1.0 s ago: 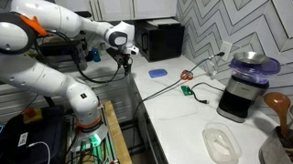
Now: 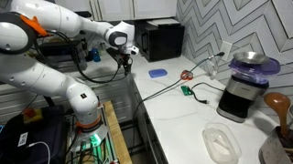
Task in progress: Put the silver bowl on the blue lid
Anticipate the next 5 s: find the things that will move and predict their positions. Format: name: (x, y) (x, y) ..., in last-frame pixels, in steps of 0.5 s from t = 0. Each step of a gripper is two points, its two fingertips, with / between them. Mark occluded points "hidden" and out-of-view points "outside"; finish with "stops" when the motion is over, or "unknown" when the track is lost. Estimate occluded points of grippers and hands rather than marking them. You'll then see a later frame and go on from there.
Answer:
gripper: (126, 75)/(120, 69) (137, 71)/(132, 63) (147, 69)/(144, 59) (159, 60)/(157, 49) (186, 39)/(184, 27) (188, 38)/(186, 26) (216, 41)/(215, 26) (237, 56)/(237, 42) (245, 55)/(247, 41) (244, 62)/(247, 49) (245, 67)/(248, 56)

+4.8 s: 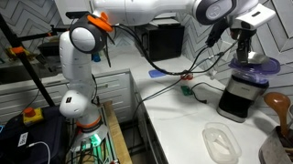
silver bowl: (251, 58) (252, 57) (252, 57) (254, 50) (223, 41) (183, 47) (169, 54) (164, 61) (158, 64) (156, 60) (156, 61)
purple plastic lid: (255, 65) (256, 63) (256, 63) (259, 63) stops
gripper: (246, 65)/(248, 54) (246, 67)/(248, 59) (248, 62)/(249, 61) (256, 56)/(257, 56) (224, 40)/(224, 40) (185, 48)/(185, 47) (171, 56)/(171, 56) (165, 69)/(165, 68) (158, 62)/(158, 62) (160, 62)/(160, 62) (163, 61)/(163, 61)

